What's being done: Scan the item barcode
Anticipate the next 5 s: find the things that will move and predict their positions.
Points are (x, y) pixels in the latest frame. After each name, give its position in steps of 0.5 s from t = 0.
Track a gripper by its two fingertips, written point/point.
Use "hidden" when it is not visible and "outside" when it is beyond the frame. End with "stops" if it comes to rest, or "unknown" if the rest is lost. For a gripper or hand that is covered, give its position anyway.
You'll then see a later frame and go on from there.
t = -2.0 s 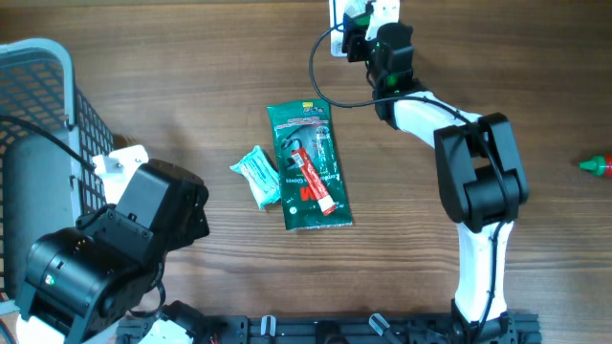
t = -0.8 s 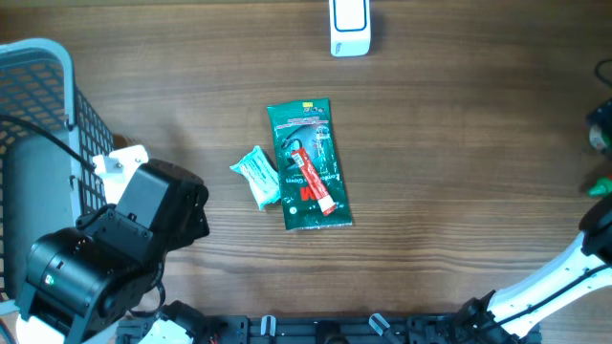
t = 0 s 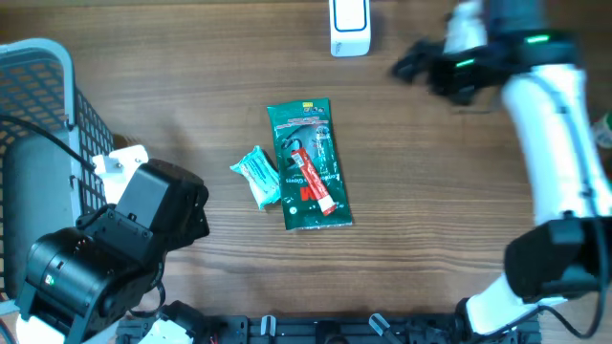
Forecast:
red stick sachet: (313, 181) (313, 181) (314, 182) (320, 177) (336, 175) (364, 186) (373, 135) (377, 62) hidden hidden hidden
robot's right gripper: (378, 82)/(416, 93) (310, 188)/(334, 182) (308, 199)/(327, 197) (317, 202)/(317, 202) (338, 182)/(339, 182) (376, 216)/(376, 216) (381, 155)/(381, 155) (384, 66)/(384, 66) (386, 20)/(387, 20) (393, 6)/(393, 5) outside

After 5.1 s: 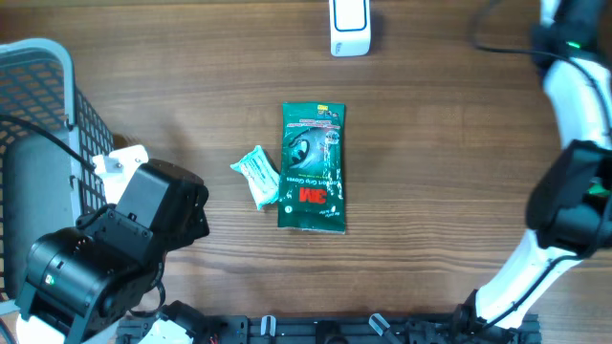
green 3M gloves package: (313, 167) (313, 167) (313, 167) (314, 167) (318, 168) (320, 174) (332, 191) (344, 208) (356, 219) (369, 207) (383, 187)
robot's right gripper: (570, 32)/(571, 31) (600, 85)/outside (477, 25)/(509, 47) (271, 136)/(314, 131) (285, 157)/(324, 154) (295, 175)/(296, 175) (301, 144)/(301, 144) (311, 167)/(311, 167) (359, 228)/(359, 228) (370, 222)/(370, 221) (383, 197)/(383, 196)

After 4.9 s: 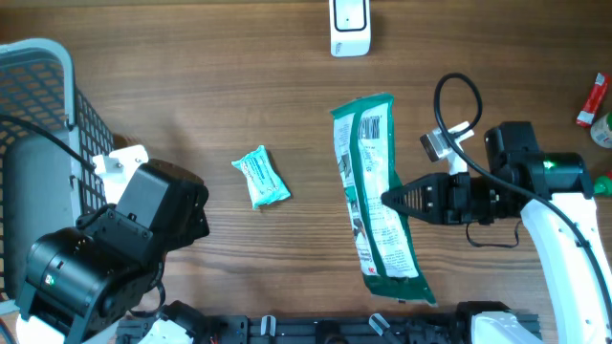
green 3M gloves package: (379, 198) (403, 143) (395, 104) (387, 65) (532, 73) (564, 91) (565, 96) stops
small teal wipes packet: (260, 177) (260, 177) (260, 177) (260, 177) (260, 177) (260, 177) (260, 177) (260, 177) (266, 175) (275, 173) (329, 130)
robot's right gripper: (384, 198)/(384, 198) (402, 144)/(402, 144) (385, 70)/(385, 70) (367, 54)/(368, 54) (522, 53)/(523, 53) (559, 67)/(590, 77) (424, 43)/(460, 56) (244, 176)/(278, 160) (245, 182)/(268, 171) (262, 175)/(264, 175) (335, 123)/(336, 125)

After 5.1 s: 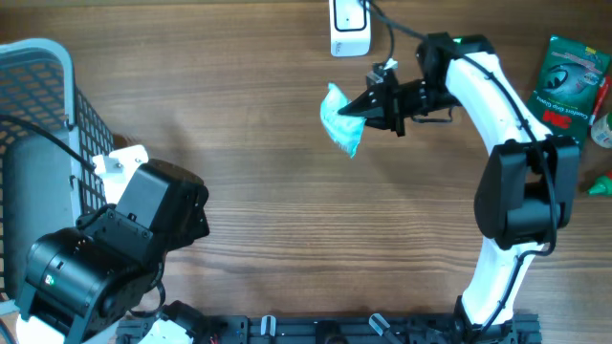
small teal wipes packet: (342, 119) (349, 112) (387, 112) (397, 44) hidden hidden hidden (575, 110) (602, 156) (603, 150) hidden
robot's right gripper: (342, 114)/(342, 116) (349, 105)/(349, 107) (395, 119)/(396, 120) (390, 26)/(392, 26) outside (399, 7)/(400, 7) outside (583, 96)/(585, 97) (607, 133)/outside (578, 5)/outside (492, 83)/(537, 95)

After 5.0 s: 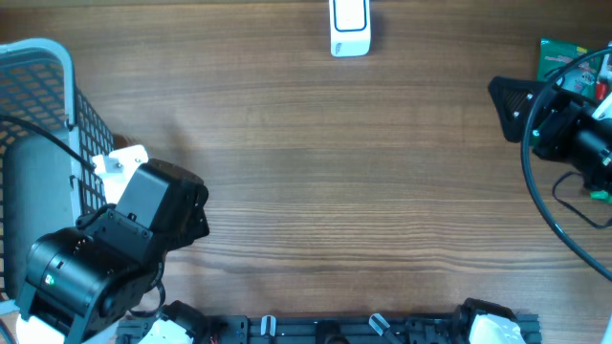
grey plastic basket: (43, 177) (43, 177) (43, 177) (43, 177) (43, 177) (43, 177) (43, 177) (43, 177) (43, 178) (42, 186) (41, 193)
robot's left gripper: (118, 219)/(185, 201) (118, 219)/(185, 201) (118, 219)/(185, 201) (118, 219)/(185, 201) (118, 219)/(185, 201) (118, 219)/(185, 201) (118, 219)/(185, 201) (120, 218)/(187, 202) (146, 208)/(207, 191) (130, 227)/(178, 194) (37, 264)/(79, 208)
robot's right gripper: (492, 83)/(537, 95) (472, 105)/(521, 111) (461, 175)/(517, 163) (447, 172)/(498, 161) (435, 177)/(481, 174) (430, 181)/(482, 171) stops

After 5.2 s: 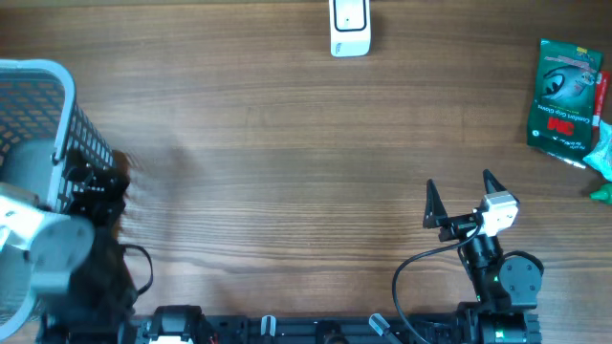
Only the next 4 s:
robot's left gripper: (44, 204)/(78, 152) (120, 170)/(162, 152) (143, 186)/(189, 172) (158, 184)/(209, 181) stops

